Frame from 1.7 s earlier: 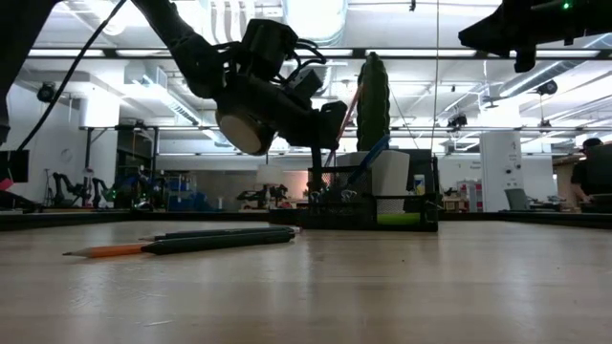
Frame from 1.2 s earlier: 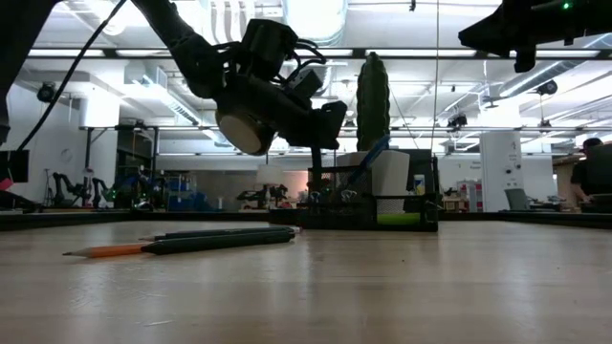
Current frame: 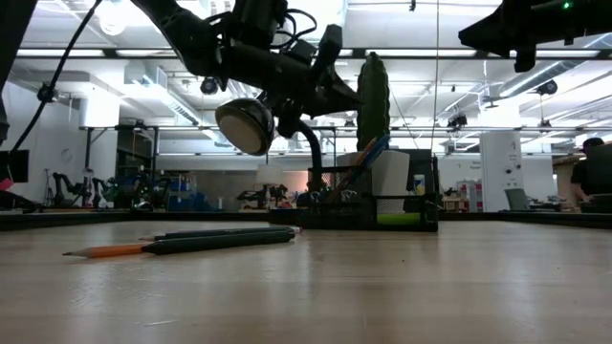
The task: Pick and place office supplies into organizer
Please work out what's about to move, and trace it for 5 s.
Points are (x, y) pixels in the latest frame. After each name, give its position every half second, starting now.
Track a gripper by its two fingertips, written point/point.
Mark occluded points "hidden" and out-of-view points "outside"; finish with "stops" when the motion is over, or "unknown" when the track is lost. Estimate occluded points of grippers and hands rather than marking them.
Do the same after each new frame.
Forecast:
robot's left gripper: (351, 98)/(353, 95) (363, 88)/(369, 70) (351, 108)/(360, 88) (289, 139)/(306, 122) (241, 180)/(258, 171) (222, 210)/(237, 205) (220, 219)/(236, 216) (221, 220)/(235, 217) (218, 225)/(232, 223) (224, 224)/(238, 221) (226, 226)/(238, 224)

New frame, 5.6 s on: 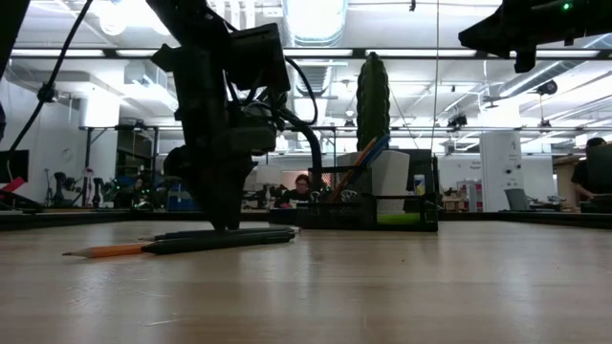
robot's left gripper: (226, 226)/(237, 225) (222, 229)/(232, 228) (220, 232)/(227, 231) (219, 233)/(226, 232) (217, 236)/(218, 236) (219, 232)/(219, 232) (222, 222)/(222, 222) (198, 224)/(200, 223) (179, 232)/(183, 230) (179, 233)/(181, 232) (177, 234)/(177, 234)

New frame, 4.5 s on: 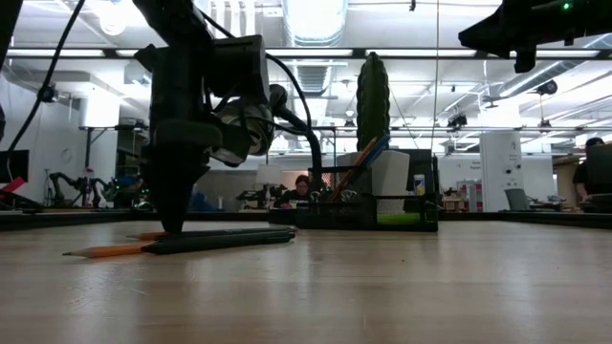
robot's left gripper: (179, 233)/(181, 232) (177, 234)/(177, 234) (182, 229)/(182, 229) (202, 215)/(202, 214) (252, 190)/(262, 183) (235, 220)/(243, 217) (230, 225)/(237, 224) (225, 232)/(232, 231) (227, 233)/(229, 233) stops

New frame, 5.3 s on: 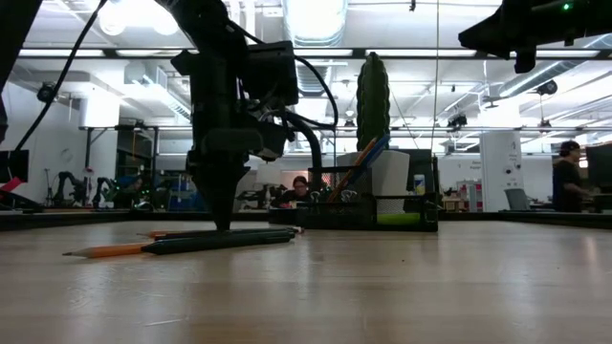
robot's left gripper: (228, 227)/(228, 227) (239, 213)/(239, 213) (265, 211)/(272, 207) (230, 225)/(236, 224) (224, 229)/(229, 229) (219, 235)/(223, 236) (221, 236)/(221, 236) (220, 228)/(220, 228) (224, 214)/(224, 214) (285, 103)/(285, 103) (218, 29)/(218, 29)
robot's right gripper: (455, 40)/(457, 42) (455, 40)/(457, 42) (455, 40)/(457, 42) (456, 40)/(457, 43) (456, 40)/(457, 43) (455, 40)/(457, 43) (456, 40)/(457, 43) (456, 40)/(457, 42) (456, 40)/(457, 43) (453, 32)/(453, 35) (430, 41)/(430, 50)

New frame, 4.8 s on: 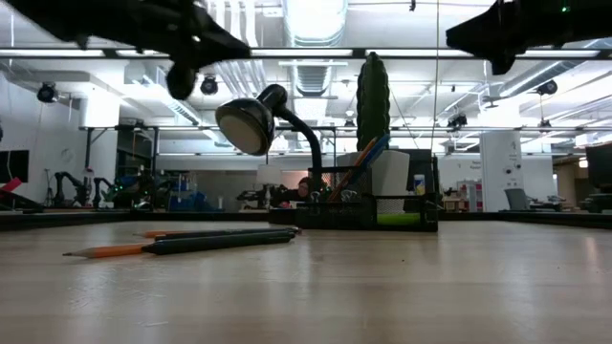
orange pencil: (218, 232) (218, 232) (218, 232) (218, 232) (218, 232) (218, 232) (218, 232) (218, 232) (218, 232) (221, 232) (229, 203)
robot's left gripper: (246, 46)/(246, 45) (195, 16)/(195, 16) (181, 2)/(181, 2) outside stops
robot's right gripper: (443, 36)/(442, 42) (387, 37)/(388, 46) (316, 67)/(318, 74) (254, 85)/(255, 92) (226, 162)/(225, 166) (228, 200)/(226, 202) (253, 233)/(250, 232) (259, 237)/(256, 236) (260, 238)/(258, 238) (259, 238)/(259, 238) (260, 221)/(260, 221)

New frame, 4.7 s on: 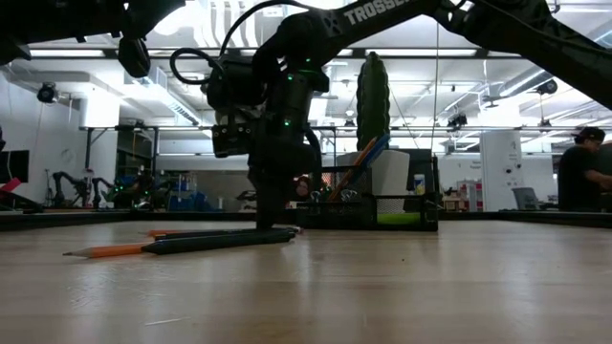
orange pencil: (222, 231) (234, 185) (252, 137) (288, 92) (306, 80) (317, 100) (327, 111) (327, 117) (324, 118) (321, 114) (327, 102)
robot's right gripper: (259, 236)/(259, 236) (269, 206)/(269, 206) (281, 143)/(281, 143) (309, 91)/(309, 91) (313, 87)/(313, 87) (320, 110)/(320, 110) (329, 125)/(329, 125) (332, 135)/(332, 135) (321, 133)/(322, 133) (320, 127)/(320, 127) (328, 110)/(328, 110)

